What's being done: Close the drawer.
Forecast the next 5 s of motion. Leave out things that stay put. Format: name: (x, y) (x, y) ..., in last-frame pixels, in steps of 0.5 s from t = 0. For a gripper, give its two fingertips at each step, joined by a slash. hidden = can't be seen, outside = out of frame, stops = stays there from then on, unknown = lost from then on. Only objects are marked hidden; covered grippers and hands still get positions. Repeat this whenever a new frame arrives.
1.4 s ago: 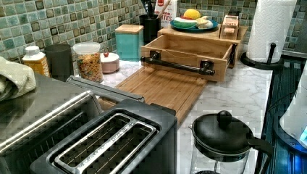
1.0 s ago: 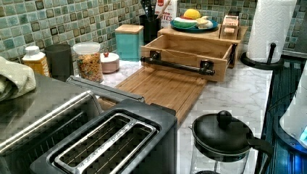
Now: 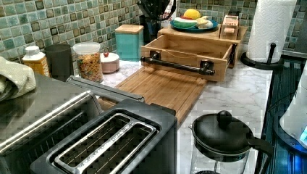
wooden drawer with black handle: (186, 57) (186, 57) (186, 57) (186, 57) (186, 57) (187, 56) (188, 55) (193, 51) (197, 48) stops
black robot gripper: (153, 35)/(155, 34) (152, 54)/(154, 52) (163, 71)/(165, 70) (163, 75)/(165, 74) (166, 80)/(168, 79) (173, 78)/(176, 77) (172, 73)/(174, 72) (179, 65)/(182, 64) (185, 59)/(187, 58) stops

